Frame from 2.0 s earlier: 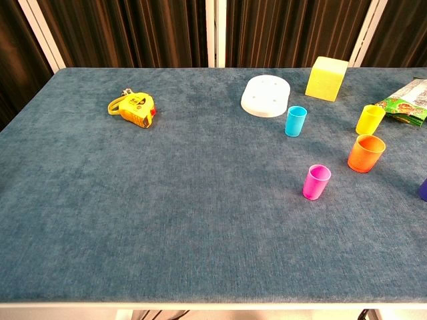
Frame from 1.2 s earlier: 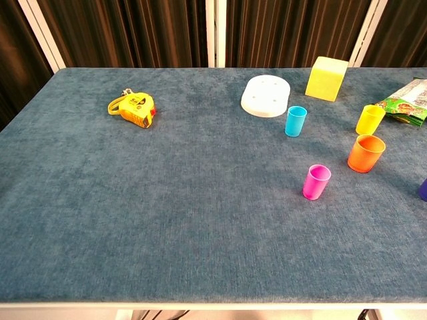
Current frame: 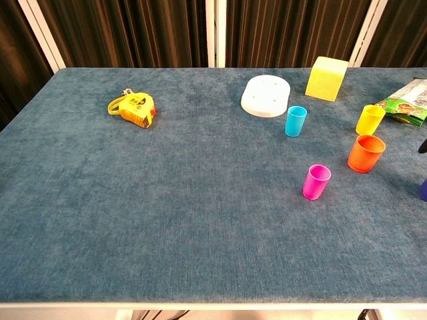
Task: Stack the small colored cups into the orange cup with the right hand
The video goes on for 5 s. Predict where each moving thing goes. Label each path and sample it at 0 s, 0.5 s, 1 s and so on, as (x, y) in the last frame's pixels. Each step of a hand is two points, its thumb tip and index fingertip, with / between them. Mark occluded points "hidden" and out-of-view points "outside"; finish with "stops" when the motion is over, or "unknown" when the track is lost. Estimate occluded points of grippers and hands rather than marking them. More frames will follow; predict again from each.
dark purple cup: (425, 189) (425, 189) (426, 176) (412, 133) (395, 122) (379, 135) (366, 151) stops
yellow cup: (370, 120) (370, 120) (370, 120) (370, 120) (370, 120) (370, 120) (370, 120) (370, 120) (370, 120) (372, 117) (375, 104)
five-fingered robot hand: (426, 190)/(420, 151) (426, 190)/(425, 172) outside (400, 125)/(396, 105) (388, 131)/(383, 111) (376, 138)/(366, 116) (382, 124)/(364, 93) (392, 113)/(378, 82) (372, 125)/(363, 100) (370, 124)/(368, 105) (375, 112)/(369, 92)

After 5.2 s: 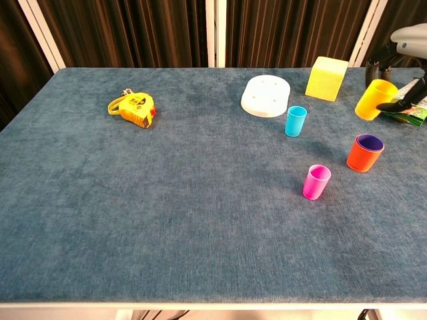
yellow cup: (376, 99) (381, 121) (374, 137) (366, 149) stops
light blue cup: (296, 121) (296, 121) (296, 121) (296, 121) (296, 121) (296, 121) (296, 118) (326, 104) (371, 109) (381, 125) (371, 140)
five-fingered robot hand: (377, 107)/(369, 87) (382, 129)/(371, 110) (381, 136)/(364, 110) (363, 125)/(339, 89) (321, 114)/(305, 80) (299, 123)/(289, 100) (297, 119)/(292, 103) (327, 105)/(321, 87) (374, 111)/(365, 92) (384, 128)/(375, 110) (382, 139)/(361, 107)

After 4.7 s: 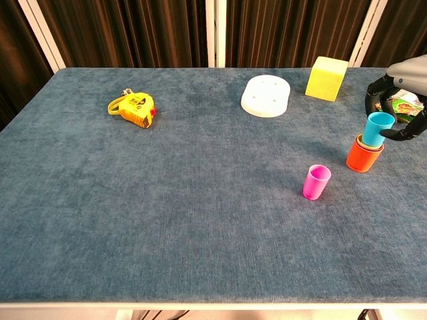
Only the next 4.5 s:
light blue cup: (377, 130) (366, 147) (366, 147) hidden hidden hidden (366, 147) stops
pink cup: (316, 182) (316, 182) (316, 182) (316, 182) (316, 182) (321, 172) (342, 135) (369, 117) (378, 125) (377, 132)
five-fingered robot hand: (380, 133)/(370, 115) (383, 143)/(355, 102) (349, 171)/(310, 125) (332, 194)/(301, 157) (320, 194)/(303, 168) (319, 180)/(311, 162) (340, 142)/(333, 124) (366, 123)/(361, 106) (375, 131)/(370, 115) (373, 138)/(368, 122)

